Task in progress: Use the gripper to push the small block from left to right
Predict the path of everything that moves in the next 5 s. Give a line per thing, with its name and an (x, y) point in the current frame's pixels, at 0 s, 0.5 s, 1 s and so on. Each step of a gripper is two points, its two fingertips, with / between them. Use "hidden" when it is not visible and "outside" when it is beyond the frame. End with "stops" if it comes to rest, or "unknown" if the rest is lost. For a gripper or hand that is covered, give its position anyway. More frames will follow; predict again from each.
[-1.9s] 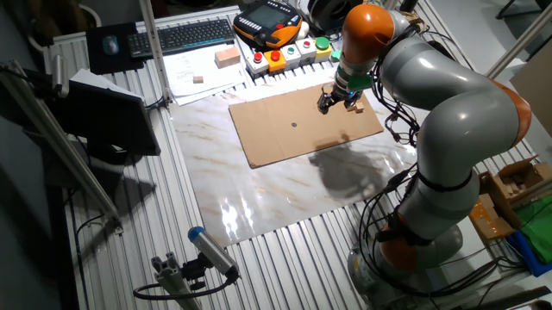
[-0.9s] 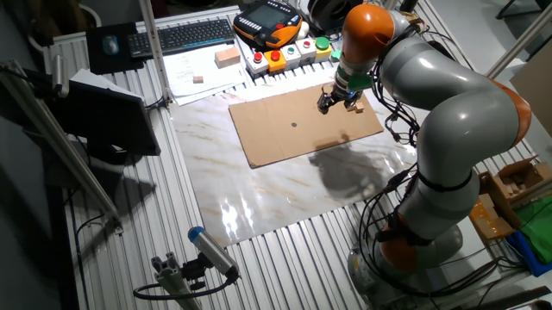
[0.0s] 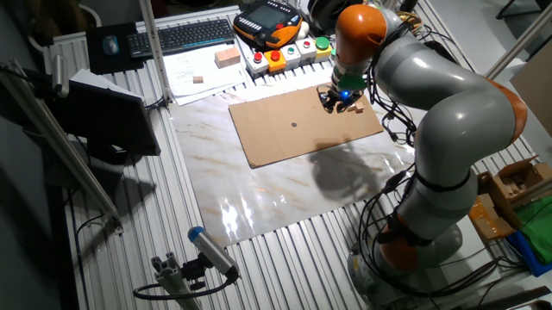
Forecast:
gripper: (328, 111)/(337, 110) (333, 110)/(333, 110) (335, 109)/(335, 109) (338, 109)/(338, 109) (343, 110)/(343, 110) (347, 112)/(347, 112) (350, 112)/(350, 112) (352, 111)/(352, 111) (355, 111)/(355, 111) stops

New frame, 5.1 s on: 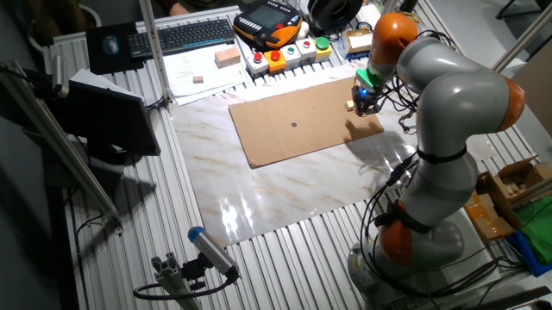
gripper: (357, 113)/(357, 113) (357, 112)/(357, 112) (362, 109)/(362, 109) (365, 110)/(365, 110) (367, 112)/(367, 112) (368, 111)/(368, 111) (365, 108)/(368, 113) (362, 103)/(367, 111) stops

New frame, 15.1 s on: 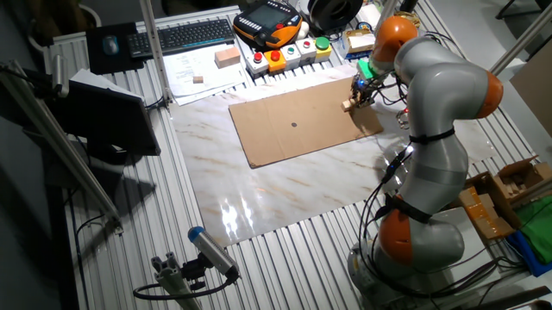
light wooden cube: (347, 106) (344, 107) (340, 107) (336, 109) (331, 110) (327, 111) (323, 111) (319, 113) (316, 113) (313, 113) (311, 114)
small brown wooden block: (353, 103) (350, 104) (346, 105) (342, 106) (337, 107) (333, 108) (329, 108) (325, 109) (322, 110) (319, 111) (317, 111)
gripper: (351, 98)/(354, 105) (348, 99)/(351, 105) (344, 99)/(347, 105) (340, 101)/(342, 107) (335, 102)/(338, 109) (331, 103)/(334, 109) (328, 104)/(330, 110) (324, 105)/(326, 111) (321, 106)/(323, 112) (318, 106)/(320, 112) (316, 106)/(318, 112)

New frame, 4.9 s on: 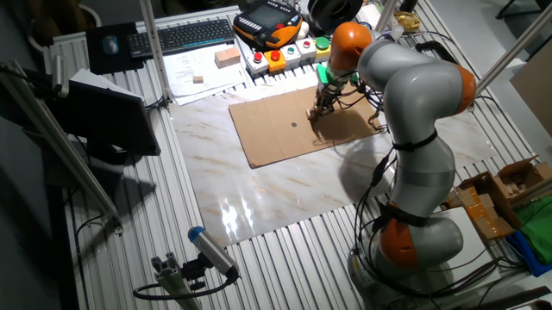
light wooden cube: (311, 114) (309, 115) (307, 115) (306, 116) (305, 116) (304, 116) (303, 116) (301, 117) (297, 117) (293, 119) (289, 121)
small brown wooden block: (317, 111) (315, 112) (313, 113) (312, 113) (312, 113) (311, 114) (310, 113) (308, 113) (304, 115) (300, 116) (296, 117)
gripper: (316, 106)/(318, 112) (314, 106)/(316, 113) (312, 107)/(314, 114) (310, 107)/(312, 114) (310, 107)/(312, 114) (310, 107)/(312, 114) (310, 107)/(312, 114) (307, 108)/(310, 114) (303, 109)/(306, 115) (300, 110)/(302, 116) (296, 111)/(298, 118)

